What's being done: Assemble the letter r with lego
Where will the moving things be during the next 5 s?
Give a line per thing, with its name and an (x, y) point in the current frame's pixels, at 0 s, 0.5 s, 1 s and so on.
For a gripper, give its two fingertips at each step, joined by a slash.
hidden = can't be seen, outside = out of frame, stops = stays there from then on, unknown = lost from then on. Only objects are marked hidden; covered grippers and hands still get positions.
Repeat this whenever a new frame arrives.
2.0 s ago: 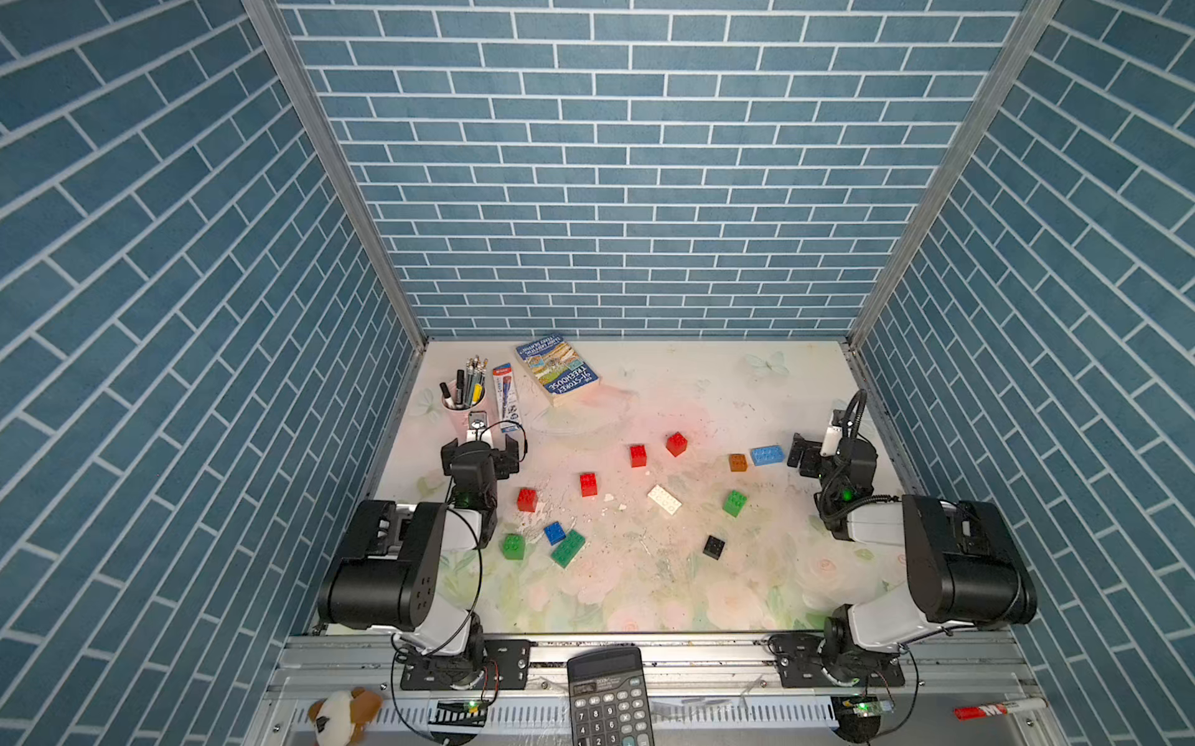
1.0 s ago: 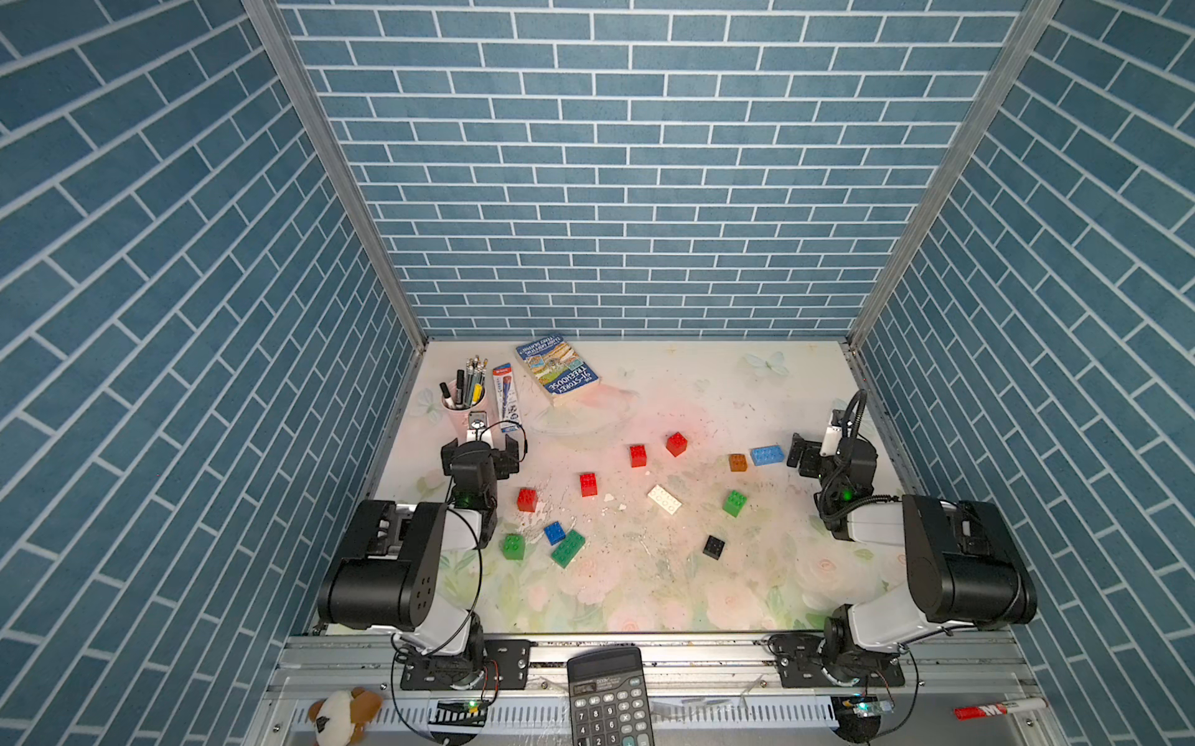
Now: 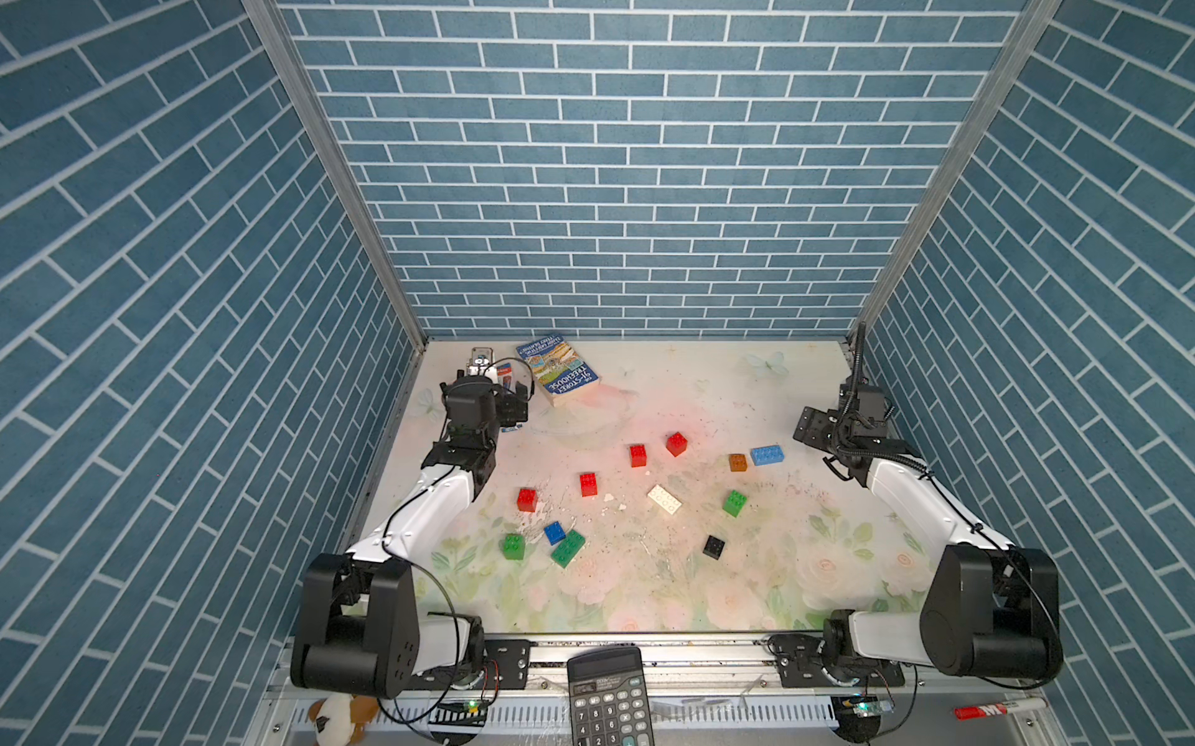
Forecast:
robot's left gripper: (469, 384)/(519, 385) (551, 389)/(598, 405) (548, 422)/(593, 437) (539, 445)/(585, 463) (554, 445)/(597, 467) (557, 440)/(599, 461) (551, 436)/(594, 457) (543, 432)/(587, 452) (535, 440)/(580, 461) stops
robot's right gripper: (800, 421)/(839, 435) (767, 426)/(810, 437) (714, 416)/(745, 422) (674, 419)/(704, 418) (666, 442)/(693, 436) (663, 442)/(686, 436) stops

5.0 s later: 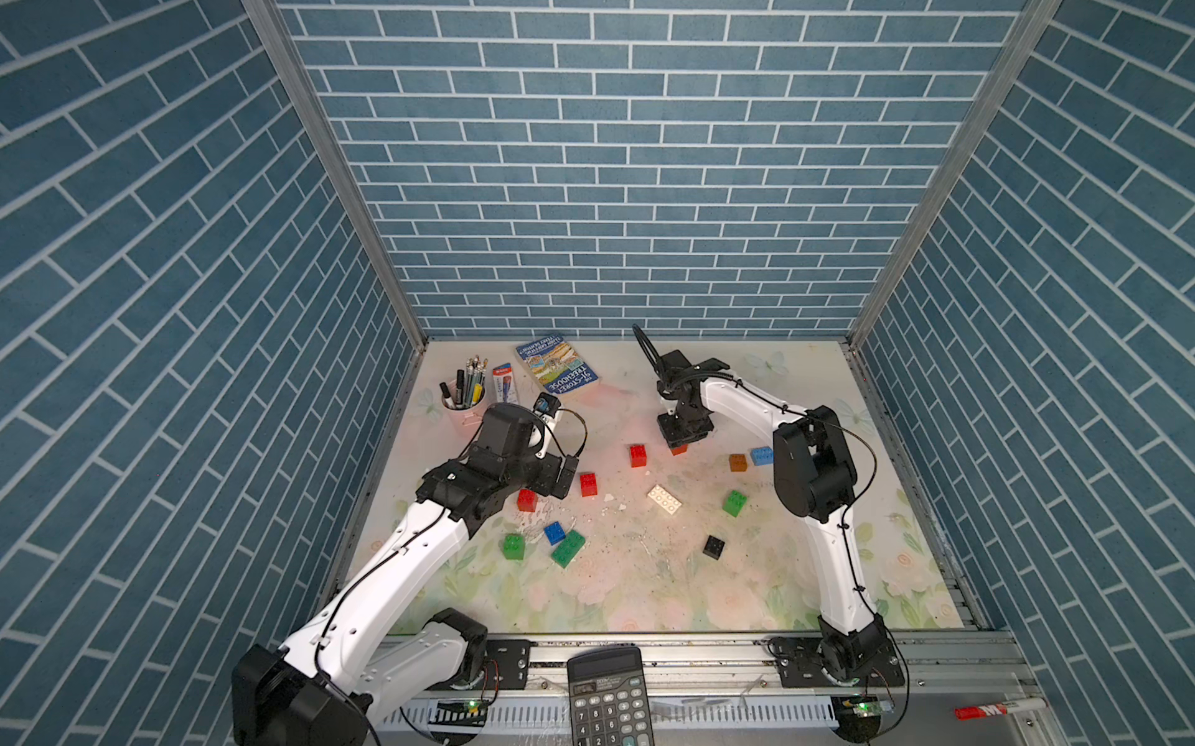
red square lego brick: (678, 444) (678, 444) (678, 444) (681, 445) (667, 435) (639, 436) (640, 444) stops
robot's right gripper: (669, 446)/(683, 441) (669, 443)/(683, 439) (666, 445)/(684, 440) (671, 446)/(684, 443) (656, 429)/(670, 428) (632, 436)/(646, 435) (633, 445)/(647, 443) stops

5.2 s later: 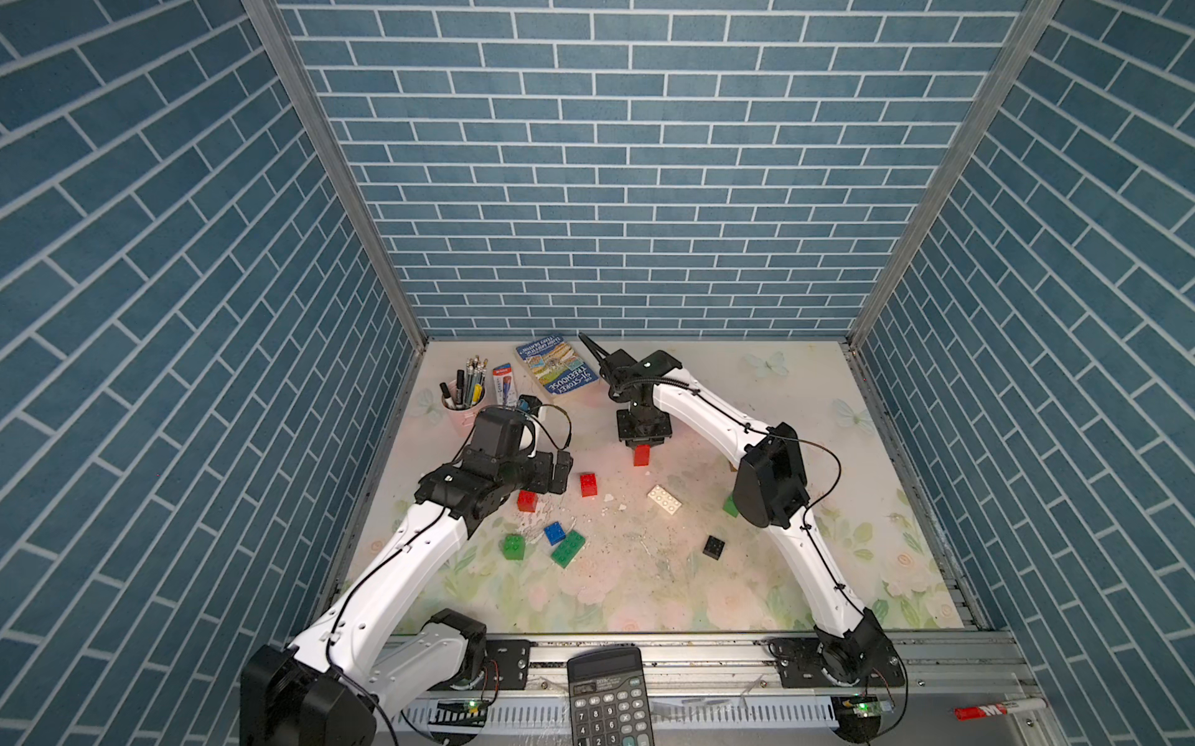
red square lego brick: (640, 446) (652, 441) (664, 436) (676, 431) stops
red square lego brick: (640, 455) (652, 450) (663, 445) (674, 440) stops
robot's left gripper: (525, 453)/(572, 462) (539, 431)/(584, 439) (546, 423)/(591, 429) (583, 419)/(627, 430) (636, 424)/(679, 442) (627, 420)/(671, 437) (611, 410)/(655, 426) (604, 405)/(648, 417) (607, 397)/(650, 410) (606, 404)/(649, 417) (597, 412)/(642, 424)
robot's right gripper: (637, 446)/(650, 445) (666, 431)/(680, 431) (662, 424)/(689, 423) (717, 426)/(746, 427) (742, 470)/(769, 475) (731, 459)/(755, 464) (731, 460)/(744, 463) (727, 444)/(739, 446) (724, 439)/(748, 441) (748, 454)/(777, 453) (746, 454)/(788, 452)

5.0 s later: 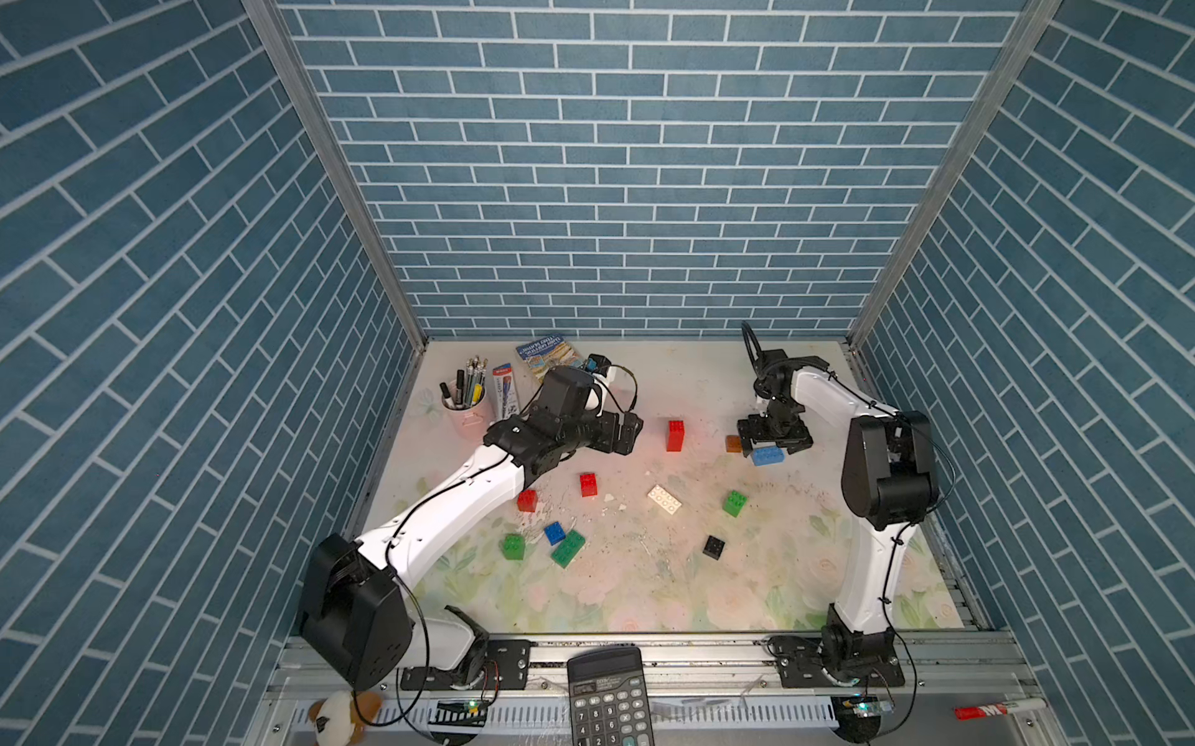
light blue long lego brick: (767, 455) (767, 455) (767, 455) (767, 455) (767, 455) (760, 442) (737, 425) (724, 430) stops
robot's left gripper: (597, 412)/(642, 424) (596, 413)/(640, 425) (596, 413)/(640, 426) (598, 409)/(642, 423) (597, 411)/(641, 425) (594, 409)/(638, 424) (581, 415)/(626, 433) (568, 416)/(613, 433) stops
robot's right gripper: (746, 454)/(788, 452) (749, 449)/(786, 448) (748, 452)/(783, 451) (753, 455)/(780, 455) (753, 455)/(780, 455) (751, 441)/(779, 444) (715, 419)/(742, 421) (710, 426)/(737, 430) (708, 435)/(735, 439) stops

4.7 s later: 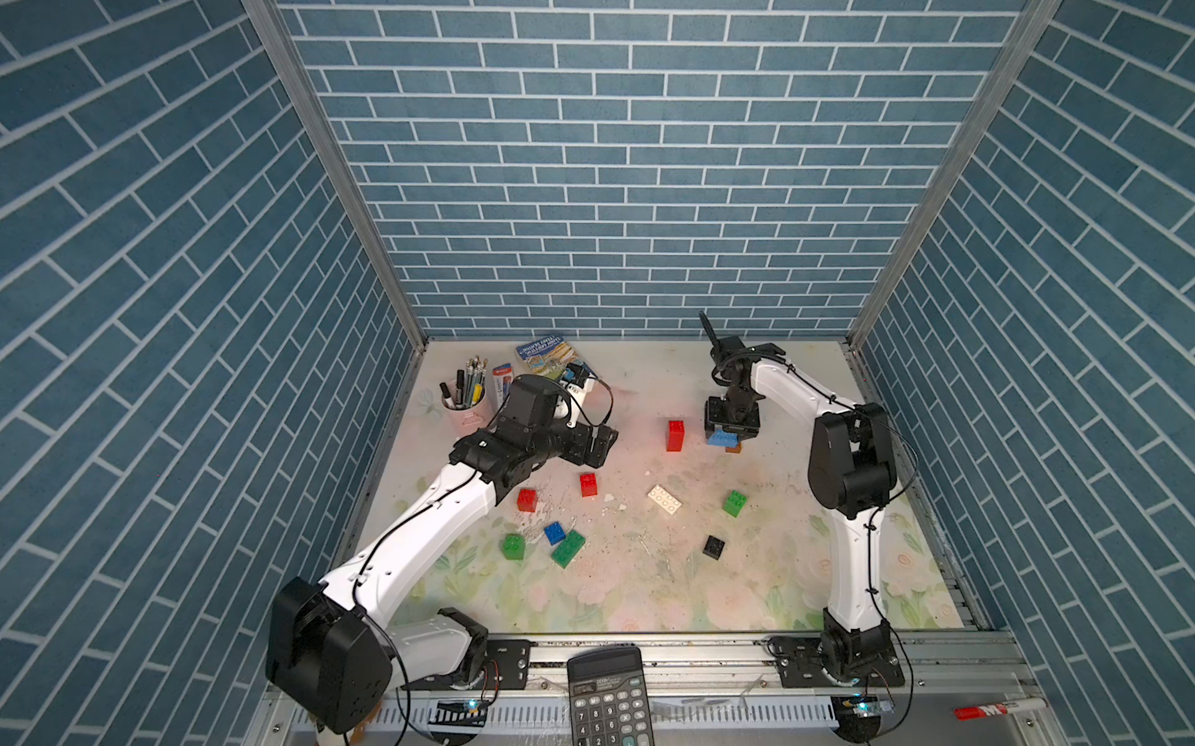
orange-brown square lego brick: (734, 444) (734, 444) (734, 444) (734, 444) (734, 444) (736, 440) (726, 414) (716, 418) (706, 423) stops
light blue long lego brick: (721, 438) (721, 438) (721, 440) (721, 440) (721, 440) (723, 435) (715, 408) (704, 414) (693, 419) stops
robot's right gripper: (708, 436)/(735, 440) (707, 436)/(734, 440) (705, 437)/(732, 441) (705, 438)/(732, 442) (706, 438)/(733, 441) (708, 432)/(736, 435) (699, 406)/(727, 408) (679, 419)/(708, 419) stops

